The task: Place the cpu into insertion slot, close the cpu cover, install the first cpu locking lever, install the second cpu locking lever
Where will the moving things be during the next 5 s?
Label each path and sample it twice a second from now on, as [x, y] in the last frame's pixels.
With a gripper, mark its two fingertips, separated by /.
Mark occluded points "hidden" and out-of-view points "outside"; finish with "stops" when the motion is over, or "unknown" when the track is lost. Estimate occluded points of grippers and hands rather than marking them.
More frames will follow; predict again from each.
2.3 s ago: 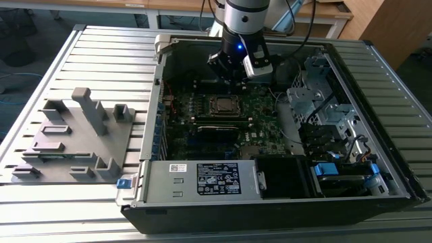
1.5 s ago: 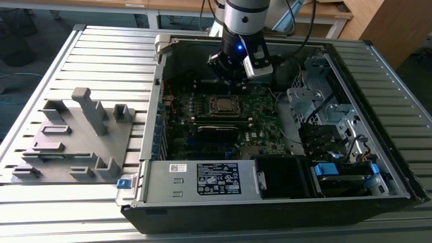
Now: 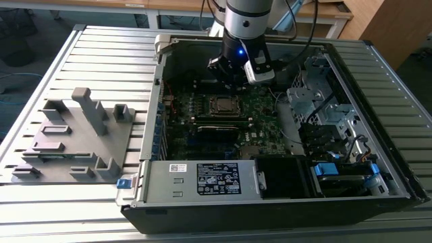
gripper: [233, 95]/[233, 95] [234, 97]/[233, 97] [233, 98]/[233, 98] [233, 99]/[233, 99] [233, 100]/[233, 100] [233, 101]/[233, 101] [232, 102]/[232, 102] [232, 102]/[232, 102] [232, 103]/[232, 103] [230, 104]/[230, 104] [228, 106]/[228, 106]

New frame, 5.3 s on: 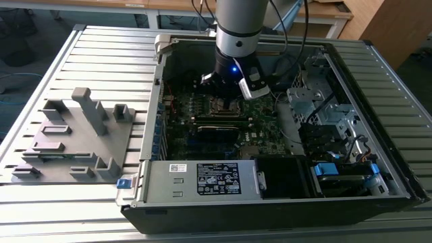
gripper: [227, 107]/[227, 107] [225, 108]/[225, 108] [222, 108]/[222, 108] [220, 109]/[220, 109] stops

